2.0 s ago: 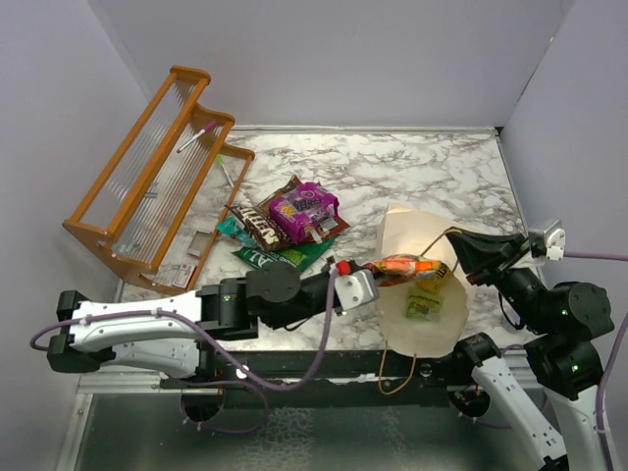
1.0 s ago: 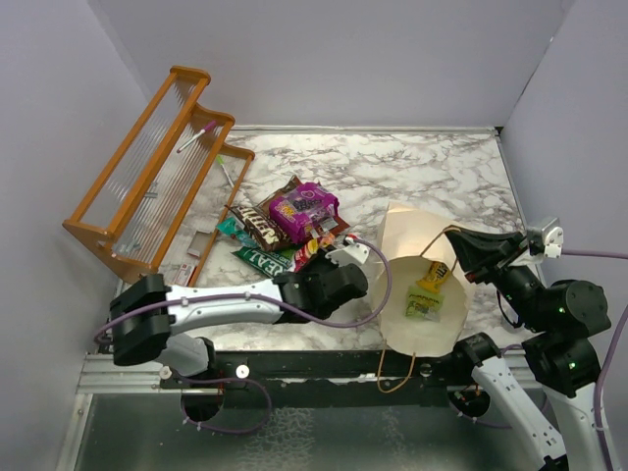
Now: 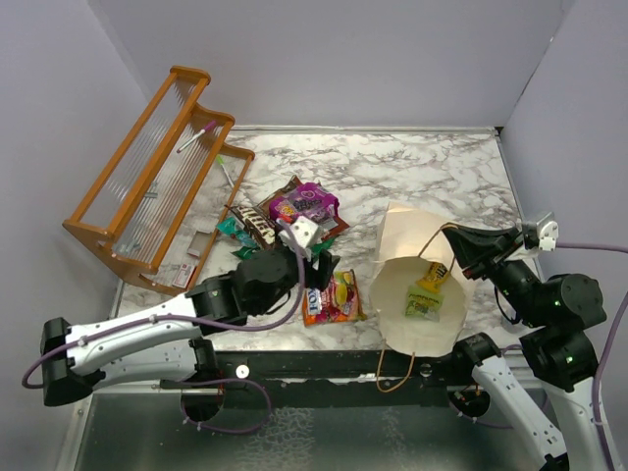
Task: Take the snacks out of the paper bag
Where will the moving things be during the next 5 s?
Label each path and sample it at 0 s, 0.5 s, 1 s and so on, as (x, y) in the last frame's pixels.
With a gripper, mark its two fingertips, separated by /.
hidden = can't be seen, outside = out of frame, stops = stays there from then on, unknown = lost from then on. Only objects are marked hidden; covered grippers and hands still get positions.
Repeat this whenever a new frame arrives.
small light green snack packet: (424, 303) (424, 303) (425, 300) (425, 300) (423, 298) (423, 291) (422, 289) (413, 279) hidden hidden hidden
yellow M&M's packet: (435, 277) (435, 277) (437, 273) (437, 274) (437, 271) (434, 266) (424, 263) stops
robot's left gripper: (314, 241)/(338, 257) (379, 270)/(390, 299) (426, 318)/(431, 349) (417, 310)/(418, 335) (416, 293)/(419, 317) (418, 296)/(418, 296) (419, 288)/(419, 288) (404, 291)/(404, 291) (346, 250)/(346, 250) (319, 244)/(319, 244) (313, 254)/(330, 266)

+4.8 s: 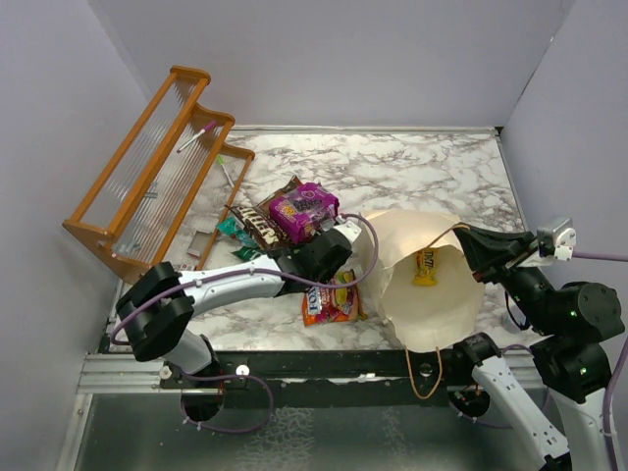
cream paper bag: (422, 277) (421, 277) (421, 277) (421, 277) (421, 277) (421, 276) (426, 272) (430, 260) (432, 257) (430, 268) (429, 269)
yellow M&M's packet: (425, 267) (425, 267) (425, 267) (425, 267) (426, 265) (428, 263) (443, 263) hidden hidden (443, 274) (446, 269)
robot's left gripper: (316, 257)/(327, 266) (339, 249)/(355, 266) (426, 309)/(434, 337) (424, 290)/(426, 314) (419, 283)/(425, 306) (420, 269)/(427, 291) (422, 261)/(433, 283) (416, 257)/(434, 274) (423, 270)/(424, 270) (424, 270)/(424, 270) (427, 265)/(440, 279)
robot's right gripper: (458, 220)/(458, 220) (458, 220)/(458, 220) (458, 220)/(458, 220) (458, 220)/(458, 220) (459, 221)/(459, 221) (456, 223)/(456, 223) (455, 225)/(455, 225) (450, 230)/(450, 230) (448, 231)/(448, 231) (454, 222)/(454, 222) (449, 220)/(449, 220)

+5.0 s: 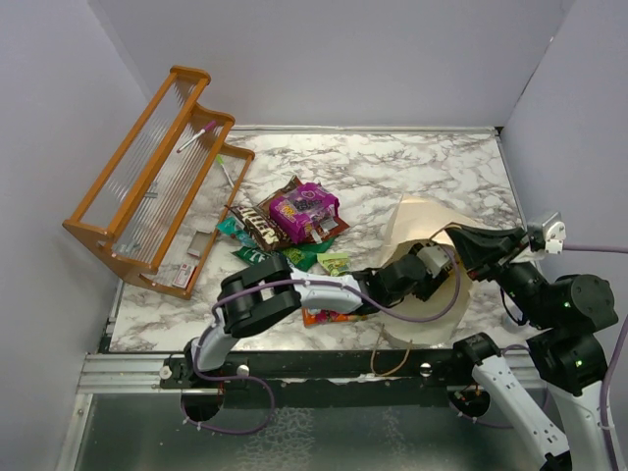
cream paper bag: (429, 270) (441, 256) (434, 265) (435, 281) (437, 285) (438, 283) (445, 271) (445, 269) (443, 272) (417, 263) (390, 216)
yellow M&M's packet: (446, 269) hidden hidden (455, 287) (445, 310) (422, 293) (403, 272) (353, 243) (332, 254) (330, 257) (328, 258)
robot's left gripper: (426, 265)/(438, 279) (435, 261)/(452, 277) (432, 272)/(433, 272) (428, 289)/(428, 289) (421, 310)/(421, 310) (397, 299)/(397, 299) (375, 279)/(375, 279) (308, 225)/(308, 225) (312, 259)/(313, 259) (292, 259)/(316, 269) (285, 245)/(315, 257)
robot's right gripper: (449, 220)/(449, 220) (448, 228)/(448, 228) (457, 232)/(457, 232) (462, 228)/(462, 228) (464, 226)/(464, 226) (467, 223)/(467, 223) (472, 221)/(472, 221) (473, 220)/(473, 220) (470, 219)/(470, 219) (438, 180)/(438, 180) (455, 126)/(455, 126)

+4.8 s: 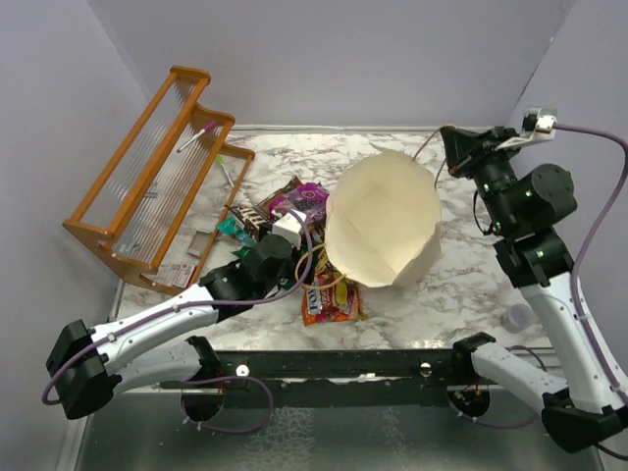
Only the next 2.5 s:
cream paper bag: (385, 220) (403, 209) (421, 198) stops
robot's left gripper: (287, 246)/(316, 257) (282, 245)/(312, 256) (281, 248)/(312, 260) (285, 239)/(319, 251) (246, 148)/(283, 150) (160, 129)/(210, 140)
robot's right gripper: (447, 125)/(447, 125) (493, 162)/(493, 162) (519, 166)/(520, 166) (498, 140)/(527, 151) (421, 148)/(457, 127) (579, 207)/outside

